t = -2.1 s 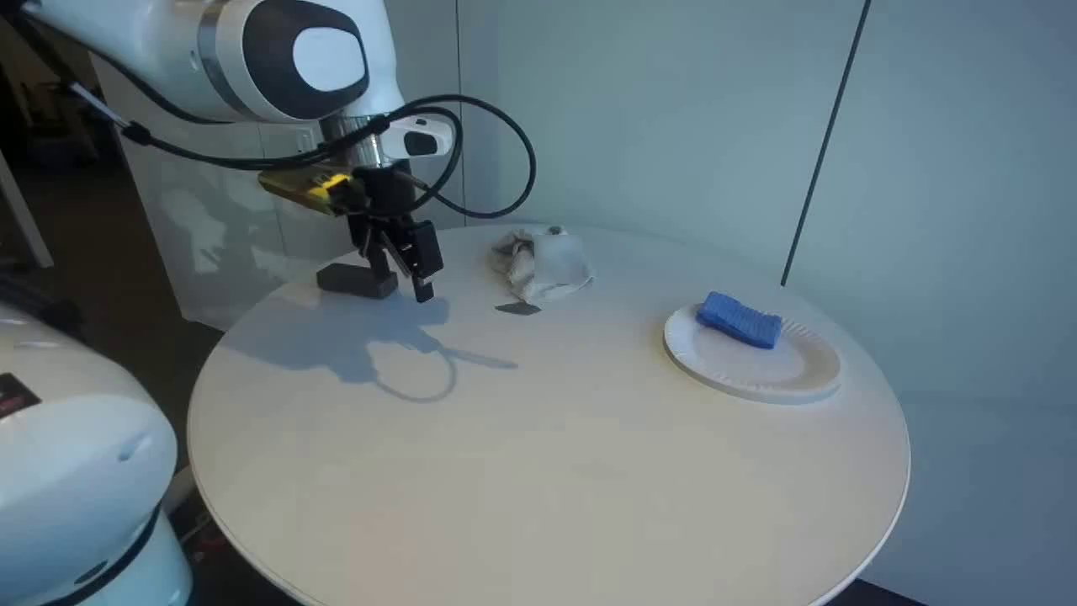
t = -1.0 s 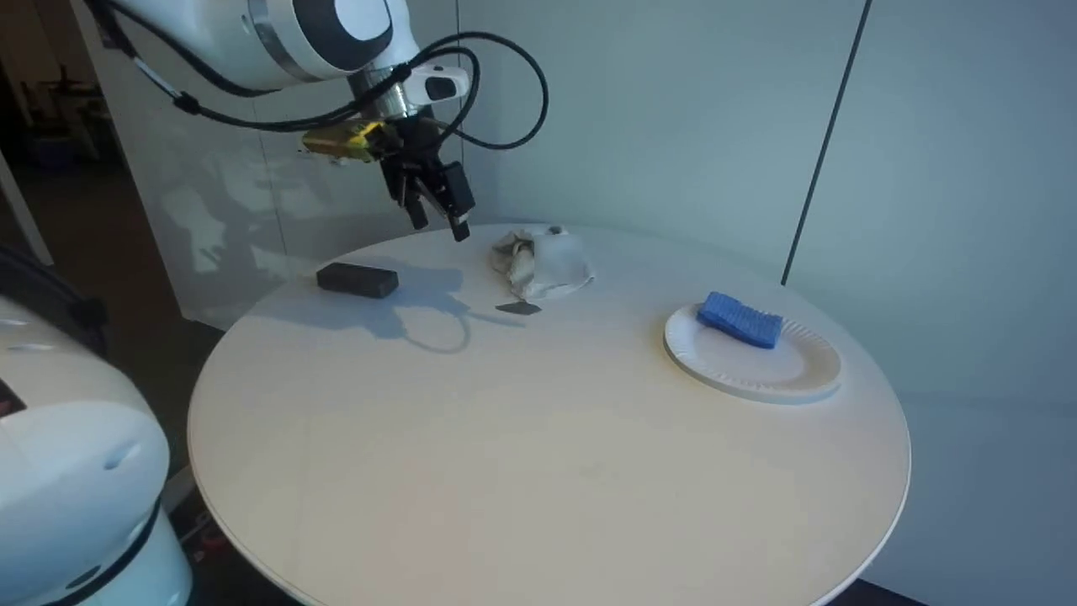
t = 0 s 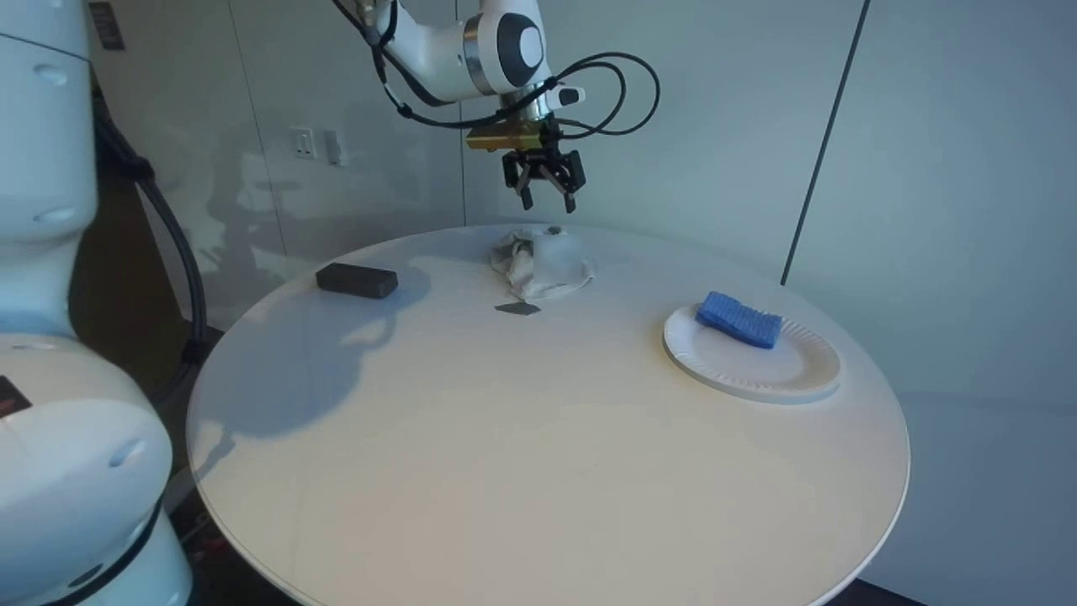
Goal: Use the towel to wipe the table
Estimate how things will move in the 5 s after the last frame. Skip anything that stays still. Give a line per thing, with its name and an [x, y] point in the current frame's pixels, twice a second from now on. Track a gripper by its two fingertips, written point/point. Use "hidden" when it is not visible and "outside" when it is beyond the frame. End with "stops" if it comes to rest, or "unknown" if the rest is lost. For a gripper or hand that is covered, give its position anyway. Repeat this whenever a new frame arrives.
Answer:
white towel: [542, 266] [538, 254] [535, 242] [530, 232] [500, 258] [476, 283] [475, 306] [470, 310] [504, 285] [544, 254] [520, 269]
gripper: [571, 211]/[531, 209] [559, 248]/[522, 240] [547, 260]/[529, 257] [550, 186]/[543, 186] [526, 187]/[521, 189] [505, 280]/[504, 281] [505, 307]/[507, 308] [480, 326]/[485, 328] [556, 259]/[558, 259] [575, 237]/[575, 235] [554, 266]/[554, 264]

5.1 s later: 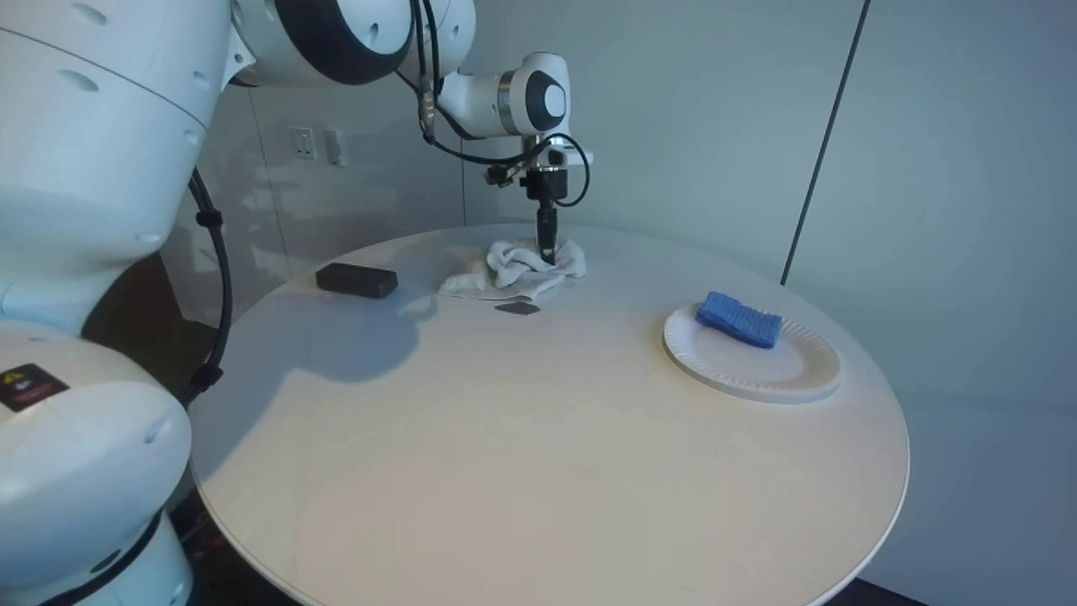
white towel: [517, 271] [479, 288] [513, 294] [565, 283] [542, 280] [519, 276] [487, 284] [457, 298] [445, 311] [458, 318] [463, 298]
gripper: [550, 268]/[550, 266] [501, 288]/[505, 287] [554, 293]/[560, 293] [598, 237]/[601, 235] [559, 246]/[560, 243] [563, 273]/[565, 271] [526, 288]/[529, 286] [487, 307]/[493, 306] [477, 322]/[486, 322] [495, 341]/[505, 343] [490, 309]/[496, 308]

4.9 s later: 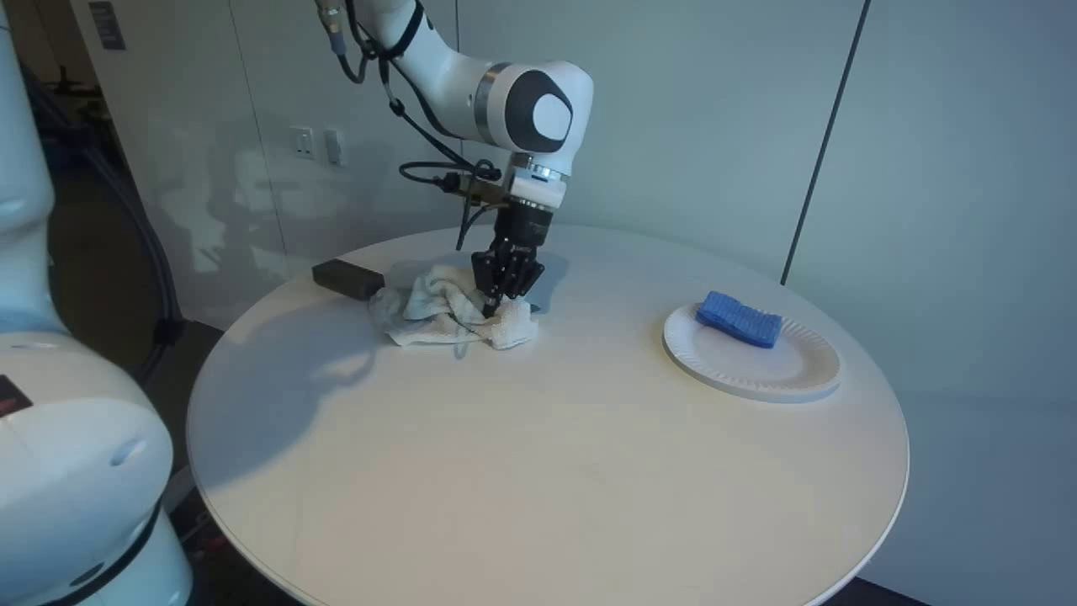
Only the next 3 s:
white towel: [456, 310] [481, 266] [533, 177] [545, 187] [552, 226] stops
gripper: [490, 323]/[498, 323] [517, 247]/[522, 246] [560, 129]/[563, 129] [566, 153]/[565, 150] [562, 155]/[552, 145] [556, 131]/[547, 121] [524, 220]/[527, 214]

